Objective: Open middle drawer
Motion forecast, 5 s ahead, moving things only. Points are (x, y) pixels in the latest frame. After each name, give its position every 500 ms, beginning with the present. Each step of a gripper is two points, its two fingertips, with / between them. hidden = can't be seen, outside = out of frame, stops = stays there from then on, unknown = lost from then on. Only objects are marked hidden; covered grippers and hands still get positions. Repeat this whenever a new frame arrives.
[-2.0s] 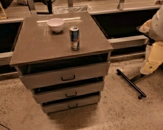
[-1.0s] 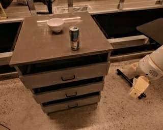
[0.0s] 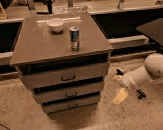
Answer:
robot gripper: (113, 78)/(114, 103) (110, 79)/(109, 103) (106, 80)/(104, 106) (101, 85)/(100, 112) (99, 88)/(98, 114) (98, 87)/(99, 113) (96, 84)/(98, 109) (93, 82)/(98, 104) (92, 79)/(96, 101) (91, 81)/(94, 98) (91, 83)/(94, 98)

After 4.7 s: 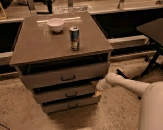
grey drawer with black handle: (69, 92) (69, 94) (70, 95) (70, 97) (71, 98) stops
robot gripper: (91, 82)/(93, 96) (91, 84)/(94, 98) (92, 87)/(95, 100) (93, 90)/(97, 103) (94, 96)/(101, 107) (93, 97)/(100, 109) (93, 98)/(99, 110) (91, 95)/(95, 104) (89, 92)/(91, 97) (87, 92)/(89, 94) (89, 96)/(90, 98)

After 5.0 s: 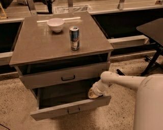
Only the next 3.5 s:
grey drawer with black handle: (71, 99) (71, 100) (71, 102) (72, 103) (72, 106) (73, 107) stops
robot gripper: (89, 96)/(90, 98) (89, 97)/(91, 100) (89, 99)/(91, 102) (90, 104)/(92, 106) (92, 112)/(93, 114) (92, 115)/(94, 117) (91, 110)/(93, 113) (90, 107)/(92, 113)

